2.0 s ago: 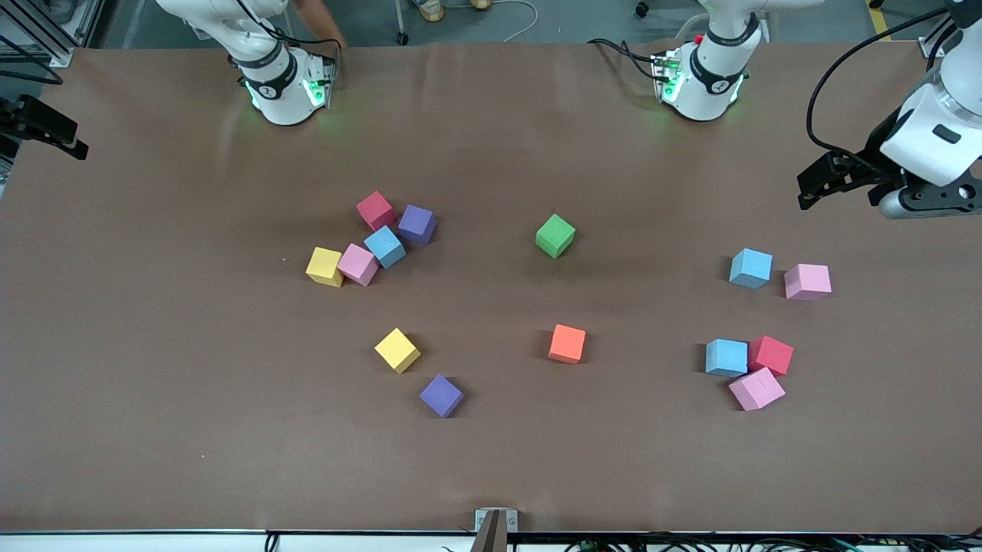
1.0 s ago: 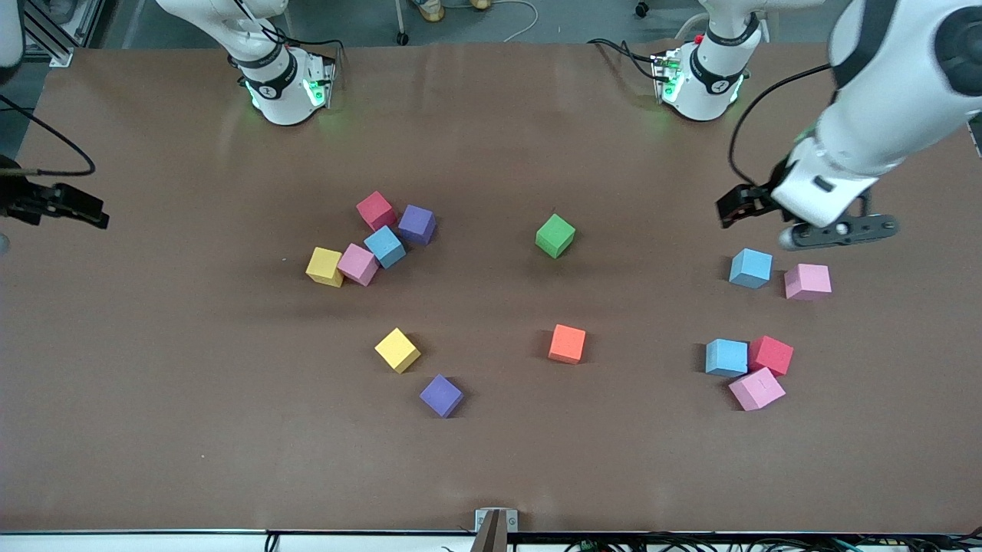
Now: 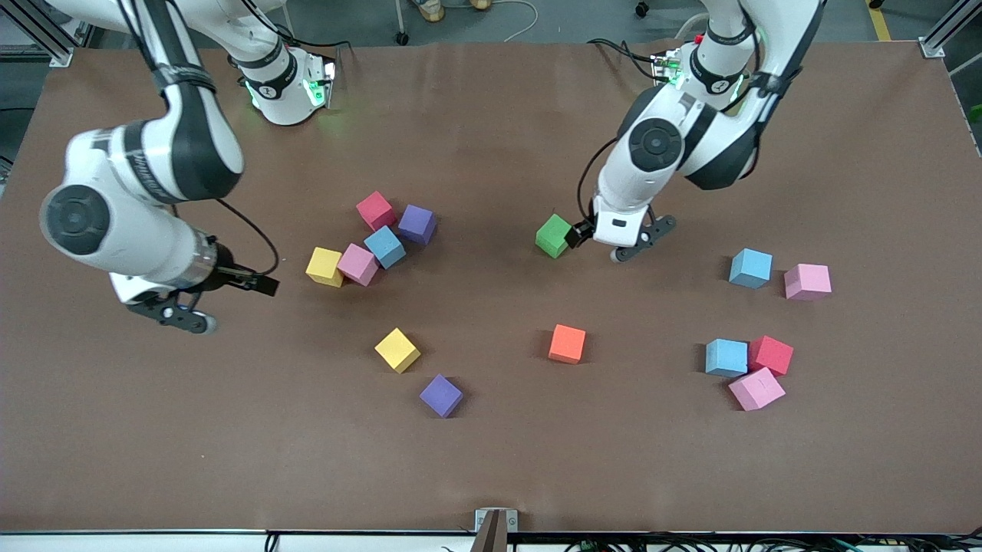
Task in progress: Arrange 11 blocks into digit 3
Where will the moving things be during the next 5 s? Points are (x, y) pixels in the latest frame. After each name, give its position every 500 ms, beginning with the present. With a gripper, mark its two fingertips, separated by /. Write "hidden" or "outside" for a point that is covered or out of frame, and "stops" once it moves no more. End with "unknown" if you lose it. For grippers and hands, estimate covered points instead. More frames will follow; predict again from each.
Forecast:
green cube: (555, 235) (555, 235) (554, 238) (554, 239) (543, 250) hidden hidden (489, 210) (487, 206) stops
pink cube: (358, 264) (358, 264) (358, 264) (358, 265) (361, 267) (361, 267) (367, 273) (371, 276) (374, 277) (368, 282) (367, 287)
robot's left gripper: (576, 243)/(610, 220) (551, 245)/(576, 217) (547, 249)/(571, 221) (549, 247)/(568, 225) (538, 253)/(556, 241) (508, 237)/(531, 231) (493, 222)/(516, 222) (481, 210)/(504, 212) (474, 205)/(496, 204) stops
robot's right gripper: (225, 274)/(270, 288) (317, 259)/(354, 278) (330, 246)/(364, 264) (335, 249)/(366, 269) (345, 249)/(375, 270) (346, 250)/(376, 272) (354, 262)/(380, 283) (360, 269)/(381, 286) (365, 272)/(381, 285) (355, 275)/(372, 290) (353, 280)/(367, 299)

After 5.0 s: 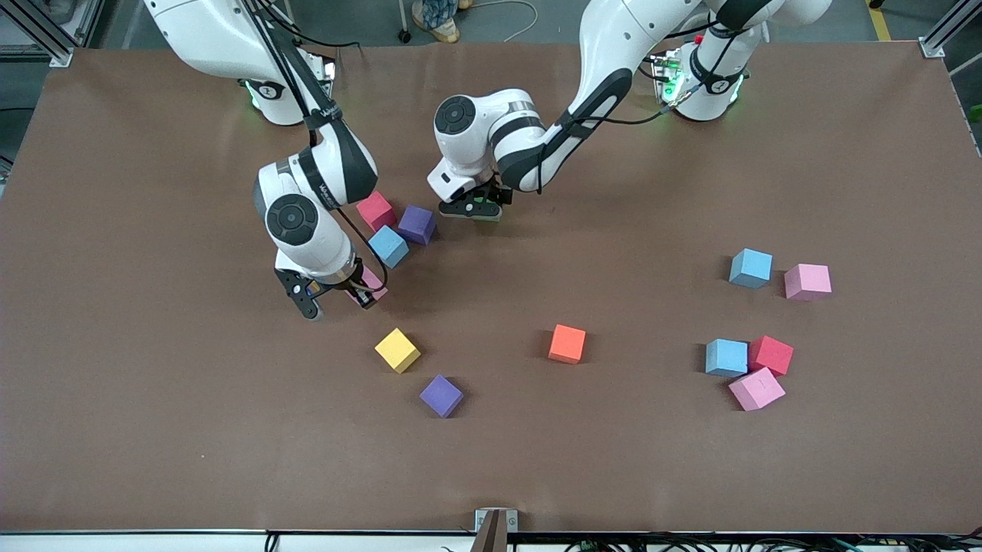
pink cube: (367, 287) (370, 287) (394, 275) (431, 241) (427, 216) (438, 199) (448, 187) (448, 194) (449, 203) stops
robot's left gripper: (472, 205)/(498, 206) (458, 214)/(497, 213) (509, 272)/(555, 259) (571, 308)/(616, 292) (598, 315)/(645, 301) (610, 320)/(658, 305) (613, 316)/(661, 302) (615, 317)/(663, 302) (615, 317)/(662, 302) (610, 320)/(656, 305) (585, 339)/(624, 316)
robot's right gripper: (353, 280)/(367, 299) (356, 281)/(367, 301) (384, 266)/(390, 288) (424, 231)/(425, 253) (420, 204)/(418, 225) (435, 186)/(432, 207) (445, 177)/(441, 197) (447, 184)/(444, 203) (447, 194)/(443, 213) stops

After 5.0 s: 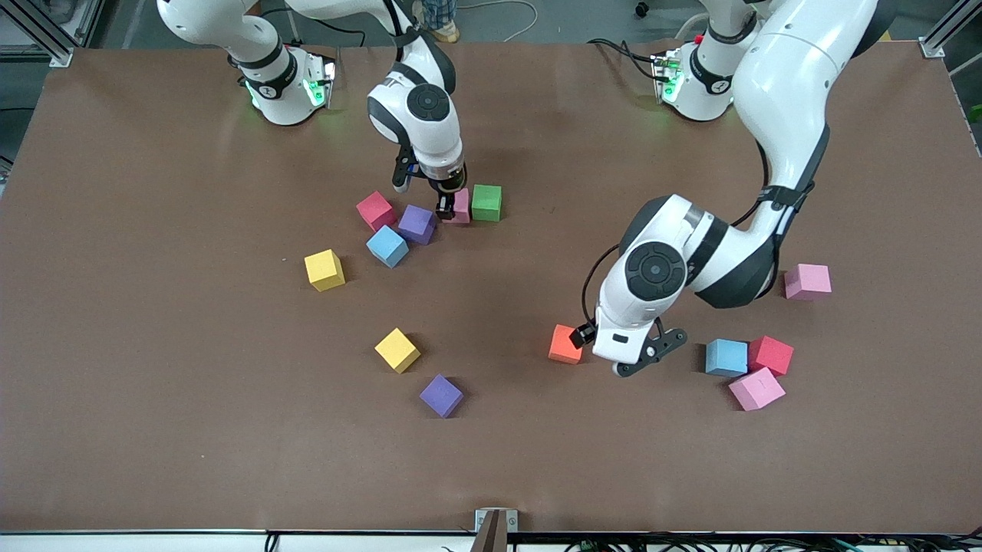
orange cube: (568, 343) (568, 343) (568, 343) (568, 343) (568, 343) (568, 341) (571, 345) (579, 337) (580, 310) (573, 275) (568, 251)
robot's left gripper: (585, 339)/(624, 316) (576, 344)/(604, 311) (561, 353)/(580, 315) (569, 361)/(584, 322) (562, 361)/(577, 324) (563, 357)/(575, 328) (568, 358)/(576, 336) (579, 350)/(585, 326) (580, 327)/(584, 301) (572, 286)/(576, 262) (568, 262)/(570, 238)
robot's right gripper: (453, 196)/(450, 215) (455, 194)/(452, 213) (456, 193)/(452, 213) (456, 193)/(453, 213) (457, 185)/(452, 218) (456, 185)/(451, 218) (453, 176)/(449, 210) (438, 169)/(447, 205) (410, 190)/(441, 213) (396, 218)/(431, 233) (395, 222)/(429, 235)

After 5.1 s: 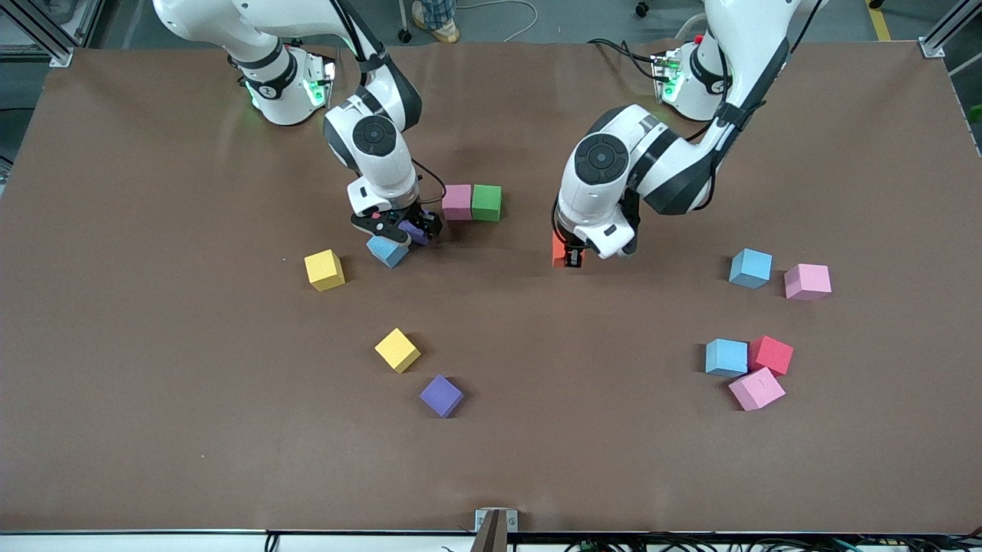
orange cube: (568, 248) (553, 231) (539, 223) (528, 216) (517, 207) stops
purple cube: (416, 225) (415, 227) (435, 230) (448, 231) (454, 233) (454, 230) hidden hidden hidden hidden hidden
robot's left gripper: (568, 260)/(570, 236) (554, 243)/(555, 221) (541, 233)/(541, 211) (529, 226)/(529, 204) (518, 216)/(517, 195) stops
robot's right gripper: (395, 222)/(429, 235) (402, 226)/(424, 234) (422, 234)/(445, 235) (432, 240)/(457, 241) (442, 240)/(465, 241) stops

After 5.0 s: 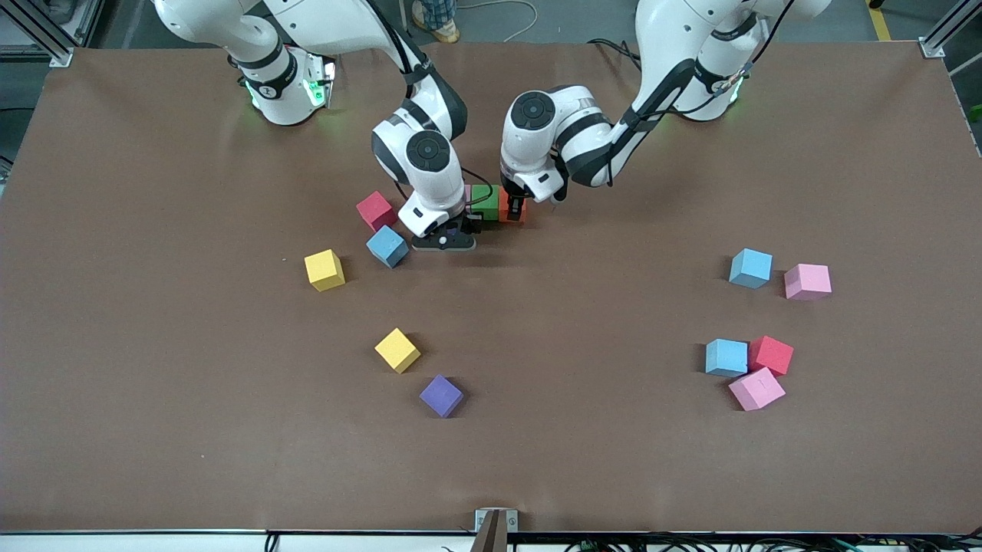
robot's left gripper: (511, 215)/(514, 191) (509, 218)/(514, 185) (510, 213)/(516, 179) (521, 223)/(530, 186) (577, 280)/(595, 242) (643, 335)/(672, 300) (676, 361)/(718, 340) (705, 368)/(751, 353) (728, 368)/(775, 357) stops
robot's right gripper: (443, 236)/(466, 236) (443, 236)/(466, 236) (442, 236)/(466, 236) (442, 235)/(465, 236) (441, 235)/(465, 236) (441, 235)/(465, 236) (442, 235)/(465, 235) (438, 234)/(466, 235) (434, 235)/(472, 235) (420, 227)/(461, 230) (349, 239)/(386, 255)

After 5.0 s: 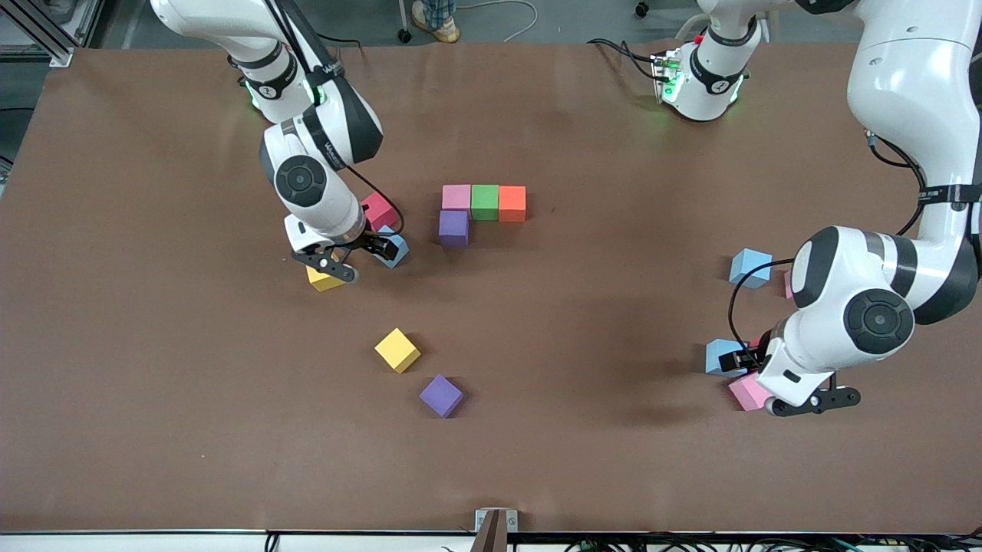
light blue cube: (388, 247) (388, 247) (388, 247) (388, 247) (397, 250) (424, 253) (451, 254) stops
robot's left gripper: (730, 365)/(778, 356) (728, 362)/(776, 356) (726, 361)/(775, 356) (724, 360)/(771, 356) (738, 364)/(784, 366) (725, 363)/(770, 365) (713, 359)/(756, 359) (707, 358)/(749, 359) stops
robot's right gripper: (349, 240)/(386, 255) (364, 235)/(390, 262) (372, 237)/(398, 263) (376, 236)/(402, 259) (387, 240)/(404, 252) (410, 246)/(430, 251) (444, 252)/(466, 252) stops

